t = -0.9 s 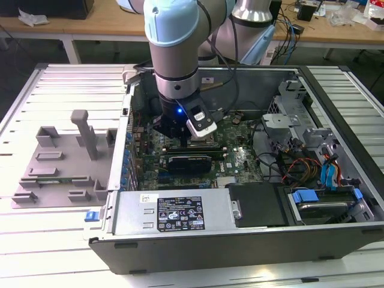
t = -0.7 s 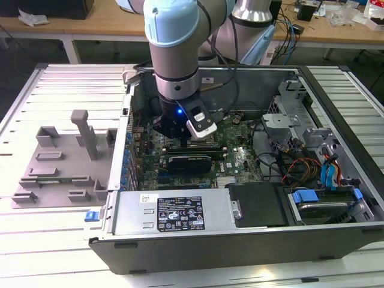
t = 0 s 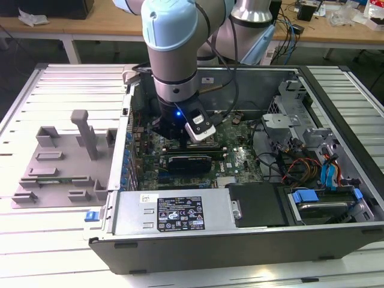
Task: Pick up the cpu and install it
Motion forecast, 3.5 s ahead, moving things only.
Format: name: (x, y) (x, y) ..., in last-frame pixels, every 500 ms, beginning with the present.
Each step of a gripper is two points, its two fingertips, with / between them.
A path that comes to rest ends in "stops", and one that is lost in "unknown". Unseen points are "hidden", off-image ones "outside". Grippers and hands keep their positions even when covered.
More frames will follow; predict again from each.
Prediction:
gripper: (184, 146)/(184, 146) (182, 146)/(182, 146) (181, 144)/(181, 144) (179, 143)/(179, 143) (179, 137)/(179, 137) (190, 136)/(190, 136) (199, 134)/(199, 134) (199, 132)/(199, 132)

